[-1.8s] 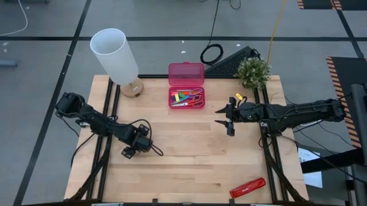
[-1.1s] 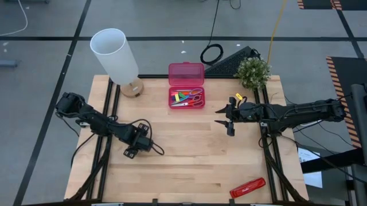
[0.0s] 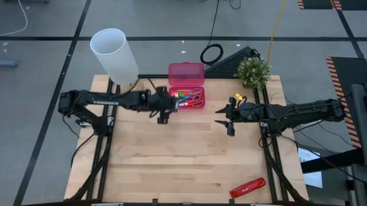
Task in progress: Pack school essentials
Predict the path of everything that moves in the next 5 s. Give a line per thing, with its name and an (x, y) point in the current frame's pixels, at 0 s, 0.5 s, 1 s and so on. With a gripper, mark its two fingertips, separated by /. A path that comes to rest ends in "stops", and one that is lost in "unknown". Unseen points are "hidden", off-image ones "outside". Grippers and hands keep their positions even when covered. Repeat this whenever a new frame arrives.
robot's left gripper: (172, 101)/(172, 113) (183, 85)/(183, 96) (185, 90)/(186, 101) (182, 92)/(184, 103) (181, 89)/(184, 102) (185, 92)/(188, 102) (172, 103)/(174, 109) (161, 108)/(162, 111) (156, 114)/(156, 114) (155, 115)/(155, 115) (153, 117)/(153, 117)
robot's right gripper: (215, 120)/(215, 113) (215, 120)/(215, 113) (215, 120)/(216, 113) (215, 121)/(216, 113) (215, 121)/(216, 113) (214, 120)/(215, 112) (215, 116)/(215, 115) (217, 120)/(217, 120) (224, 123)/(224, 123) (228, 123)/(228, 123) (230, 122)/(230, 122)

